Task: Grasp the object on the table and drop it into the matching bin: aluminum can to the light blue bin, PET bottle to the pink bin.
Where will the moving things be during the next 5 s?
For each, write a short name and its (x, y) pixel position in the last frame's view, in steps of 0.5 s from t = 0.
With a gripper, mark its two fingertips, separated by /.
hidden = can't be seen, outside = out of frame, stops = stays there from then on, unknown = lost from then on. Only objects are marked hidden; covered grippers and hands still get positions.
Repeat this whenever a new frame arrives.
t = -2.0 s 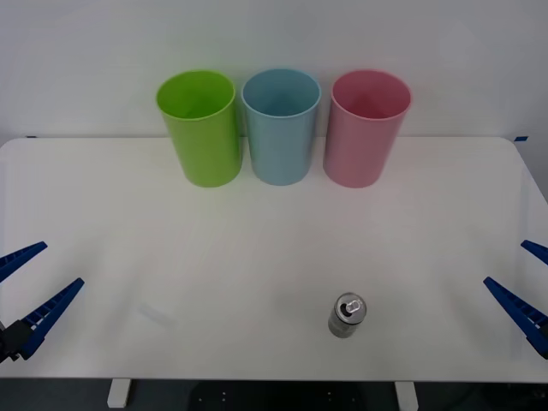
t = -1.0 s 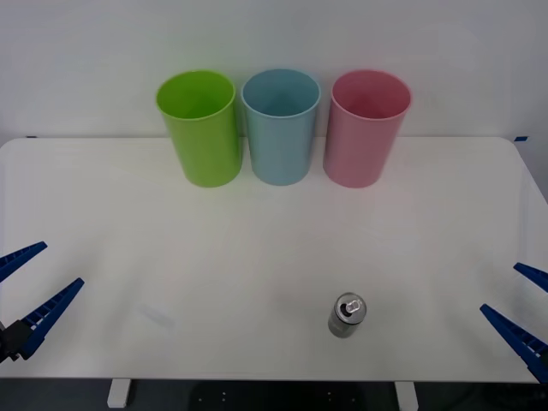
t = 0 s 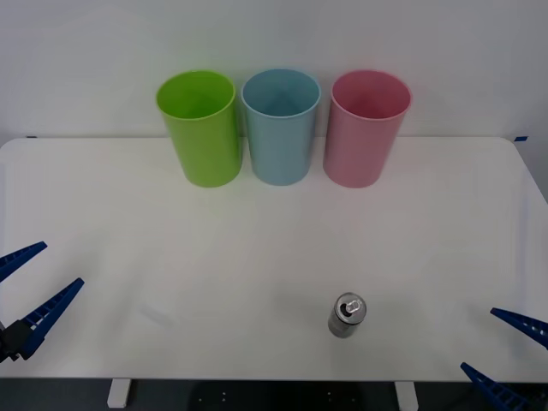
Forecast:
aluminum can: (347, 315) (347, 315) (347, 315) (347, 315) (347, 315) (347, 315) (345, 316) (344, 317) (348, 302) (354, 280) (365, 248)
robot's right gripper: (467, 364)/(494, 314) (424, 358)/(450, 311) (386, 350)/(414, 307) (358, 337)/(389, 298) (333, 335)/(365, 297) (317, 327)/(350, 289) (313, 329)/(345, 289) (325, 313)/(335, 301) (331, 301)/(333, 298) (338, 274)/(340, 272) (348, 235)/(350, 233)

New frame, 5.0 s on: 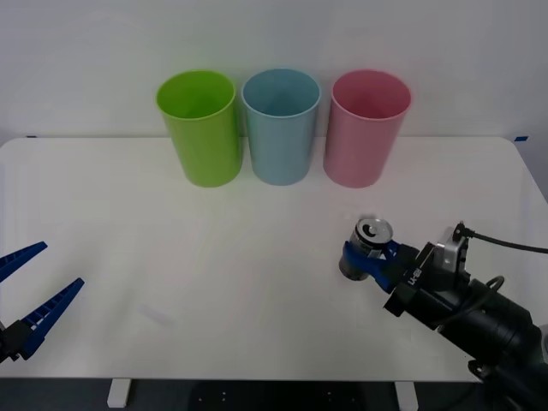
aluminum can: (365, 248) (374, 199) (372, 149) (355, 114) (334, 89) (313, 63) (295, 49) (288, 45) (285, 79) hidden hidden
robot's right gripper: (348, 235)/(350, 233) (359, 186)/(361, 183) (353, 135)/(355, 134) (343, 86)/(345, 85) (327, 51)/(330, 50) (298, 48)/(301, 47) (279, 37)/(282, 37) (276, 32)/(280, 32) (267, 34)/(288, 31) (251, 39)/(299, 31) (260, 61)/(305, 47)

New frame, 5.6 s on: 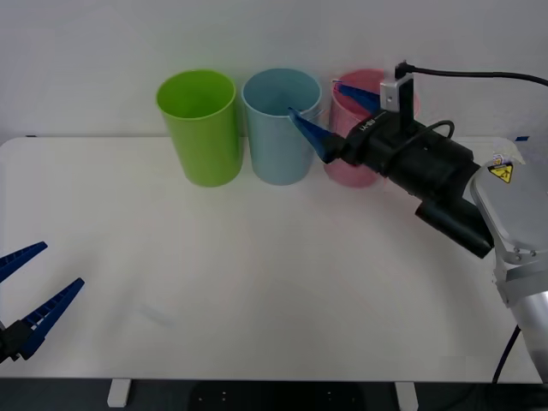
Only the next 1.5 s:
robot's right gripper: (299, 117)/(340, 91) (345, 172)/(382, 136) (391, 225)/(422, 180) (426, 257)/(454, 210)

